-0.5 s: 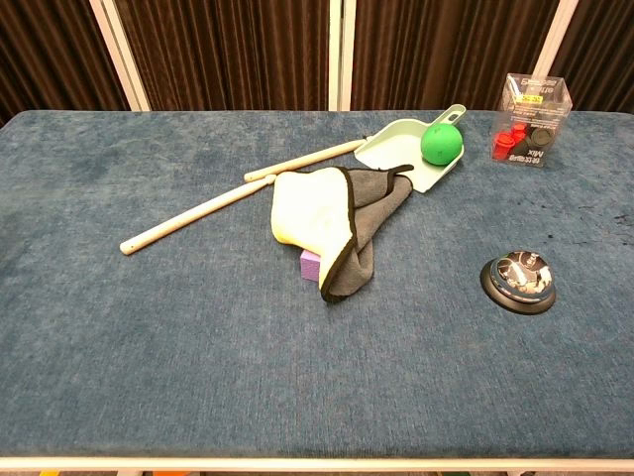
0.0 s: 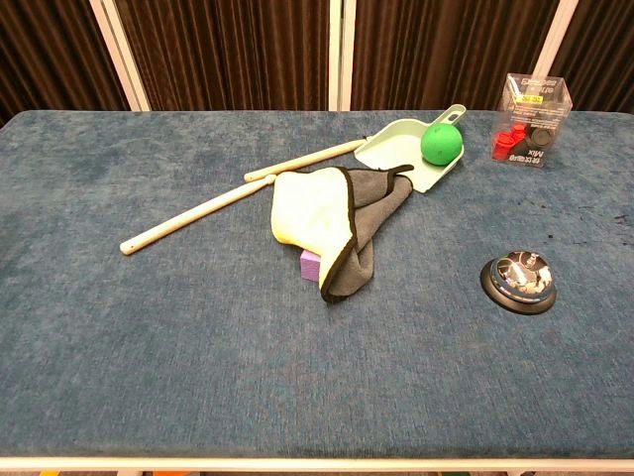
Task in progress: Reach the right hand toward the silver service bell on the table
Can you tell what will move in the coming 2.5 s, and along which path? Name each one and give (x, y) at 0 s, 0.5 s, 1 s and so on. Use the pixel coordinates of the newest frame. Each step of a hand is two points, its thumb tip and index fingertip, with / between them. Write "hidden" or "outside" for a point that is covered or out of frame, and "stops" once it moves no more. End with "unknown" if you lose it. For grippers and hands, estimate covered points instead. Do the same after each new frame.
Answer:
black robot hand: outside outside (632, 254)/(575, 210) (603, 286)/(541, 242) (600, 292)/(538, 248) (596, 300)/(533, 253)

